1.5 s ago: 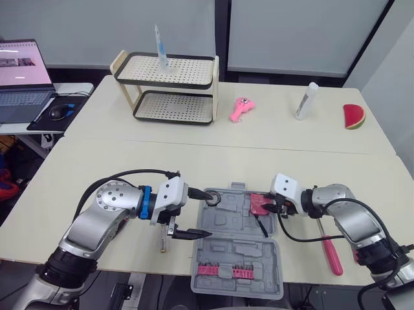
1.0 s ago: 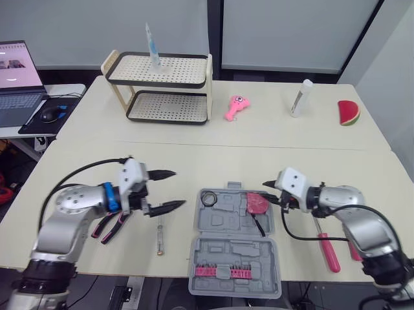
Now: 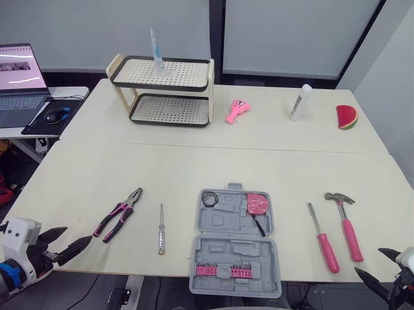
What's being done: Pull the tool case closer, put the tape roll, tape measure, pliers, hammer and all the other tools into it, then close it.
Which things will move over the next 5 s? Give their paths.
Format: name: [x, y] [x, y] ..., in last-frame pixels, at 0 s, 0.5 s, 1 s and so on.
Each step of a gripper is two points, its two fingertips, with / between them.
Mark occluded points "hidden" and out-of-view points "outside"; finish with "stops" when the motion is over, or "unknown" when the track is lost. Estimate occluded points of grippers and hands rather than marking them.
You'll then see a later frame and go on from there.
pink and black pliers: [120, 213] [120, 213] [120, 213] [120, 213] [120, 212] [151, 200] [208, 193] [225, 199] [225, 199] [229, 198] [230, 202]
left gripper: [68, 227]/[92, 236] [87, 215]/[109, 225] [105, 204]/[126, 214] [116, 201]/[132, 210] [122, 204]/[132, 210] [154, 193]/[160, 204] [214, 187]/[212, 201] [228, 193]/[226, 207] [228, 193]/[226, 207] [212, 186]/[207, 209] [196, 186]/[190, 217]
right gripper: [378, 249]/[354, 267] [329, 230]/[316, 257] [280, 212]/[278, 247] [259, 204]/[261, 243] [257, 203]/[259, 243] [261, 205]/[260, 245] [259, 201]/[253, 238] [241, 192]/[234, 219] [236, 199]/[233, 211] [243, 198]/[243, 204] [248, 200]/[247, 207]

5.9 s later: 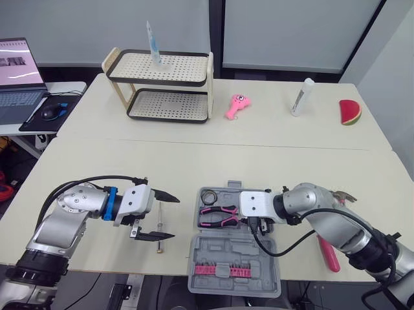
pink and black pliers: [226, 217] [226, 218] [226, 219] [226, 219] [226, 219] [226, 219] [226, 217] [226, 216] [226, 213] [227, 208] [229, 203]
grey tool case: [236, 242] [236, 242] [236, 242] [236, 242] [236, 242] [236, 242] [235, 240] [234, 238] [233, 236] [234, 230] [236, 224]
pink tape measure: hidden hidden hidden hidden hidden [256, 202] [256, 201] [256, 200] [256, 199] [257, 194] [259, 190]
black tape roll: [211, 198] [211, 198] [211, 198] [211, 198] [211, 198] [211, 198] [210, 196] [209, 195] [209, 193] [211, 188] [213, 184]
left gripper: [180, 201]/[175, 236] [180, 201]/[176, 235] [181, 202]/[176, 235] [181, 205]/[177, 236] [180, 210]/[177, 237] [181, 215]/[179, 237] [188, 218]/[186, 233] [195, 222]/[194, 230] [200, 224]/[200, 225] [202, 218]/[202, 219] [204, 211]/[204, 213]
right gripper: [242, 214]/[241, 220] [241, 215]/[238, 225] [235, 217]/[233, 224] [242, 219]/[240, 222] [258, 219]/[257, 222] [271, 220]/[271, 222] [270, 224]/[269, 226] [268, 227]/[267, 229] [267, 229]/[266, 231] [267, 223]/[266, 225] [267, 217]/[266, 219]

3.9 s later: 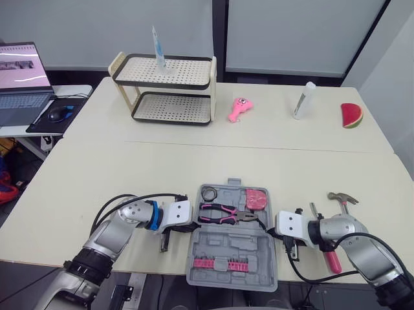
pink and black pliers: [226, 214] [227, 209] [228, 204] [230, 199] stops
grey tool case: [233, 237] [234, 231] [235, 225] [237, 220] stops
pink tape measure: [256, 200] [257, 195] [258, 191] [259, 186] stops
black tape roll: [209, 194] [211, 189] [213, 185] [215, 180] stops
left gripper: [200, 225]/[200, 227] [202, 219]/[202, 221] [204, 213]/[204, 215] [206, 207]/[206, 209] [169, 209]/[174, 214] [132, 212]/[142, 219] [96, 214]/[110, 225] [92, 220]/[114, 232] [93, 226]/[118, 236] [118, 230]/[144, 236] [148, 234]/[175, 235]
right gripper: [267, 230]/[266, 232] [267, 224]/[266, 226] [267, 218]/[266, 220] [267, 212]/[267, 214] [303, 218]/[301, 223] [340, 224]/[336, 231] [376, 230]/[370, 239] [390, 231]/[375, 254] [360, 207]/[349, 239] [314, 200]/[314, 238] [267, 199]/[277, 241]

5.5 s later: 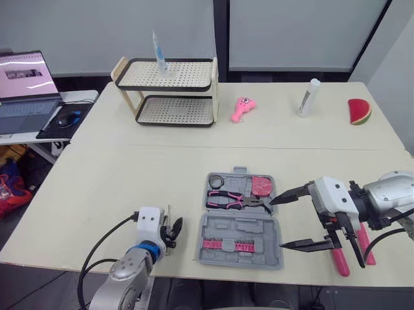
clear tester screwdriver: [168, 231] [161, 229] [161, 230] [160, 230] [160, 230] [160, 230] [159, 229] [162, 228] [185, 224] [207, 221] [227, 219]
left gripper: [164, 216]/[182, 217] [161, 216]/[164, 217] [164, 211]/[167, 212] [166, 205]/[169, 207] [157, 208]/[170, 214] [150, 212]/[173, 222] [155, 219]/[167, 224] [163, 224]/[167, 225] [187, 222]/[189, 224] [210, 220]/[212, 223] [230, 219]/[230, 222]
right gripper: [268, 203]/[279, 245] [268, 203]/[276, 245] [265, 201]/[273, 243] [263, 200]/[269, 241] [258, 200]/[263, 242] [254, 201]/[258, 243] [254, 201]/[258, 242] [256, 201]/[260, 242] [265, 204]/[266, 243] [274, 207]/[272, 243] [281, 210]/[276, 243]

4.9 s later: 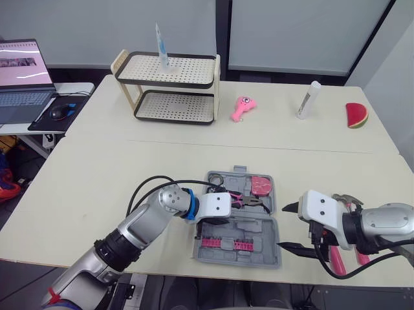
clear tester screwdriver: [226, 218] [230, 220] [231, 223] [233, 225] [233, 225] [233, 225] [232, 227] [202, 221] [172, 215] [169, 214] [169, 214]
left gripper: [229, 218]/[230, 222] [232, 220]/[233, 223] [233, 215]/[233, 227] [232, 208]/[232, 232] [234, 216]/[234, 233] [238, 221]/[237, 236] [236, 227]/[236, 231] [207, 218]/[208, 223] [178, 210]/[180, 215] [164, 205]/[170, 217] [166, 205]/[173, 220]
right gripper: [281, 210]/[276, 243] [281, 209]/[276, 242] [281, 208]/[276, 242] [281, 208]/[276, 242] [281, 208]/[276, 242] [281, 207]/[275, 241] [281, 206]/[275, 240] [265, 203]/[261, 238] [250, 199]/[246, 237] [245, 200]/[242, 238] [244, 199]/[241, 237]

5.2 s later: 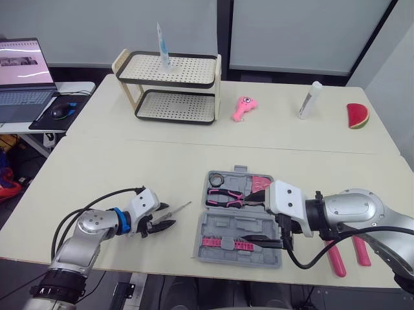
clear tester screwdriver: [169, 214] [165, 218] [191, 207] [215, 215] [230, 220] stops
left gripper: [169, 205]/[176, 221] [167, 214]/[169, 218] [196, 204]/[197, 211] [219, 213]/[219, 218] [233, 219]/[232, 223] [232, 219]/[232, 224] [235, 215]/[235, 225] [236, 211]/[236, 224] [232, 215]/[232, 219] [208, 213]/[209, 215] [180, 210]/[181, 213]
right gripper: [243, 199]/[241, 237] [243, 199]/[241, 237] [259, 200]/[256, 236] [268, 204]/[263, 240] [273, 207]/[267, 241] [273, 207]/[267, 241] [272, 206]/[265, 241] [270, 206]/[264, 240] [270, 205]/[263, 240] [298, 207]/[285, 237] [332, 208]/[314, 235]

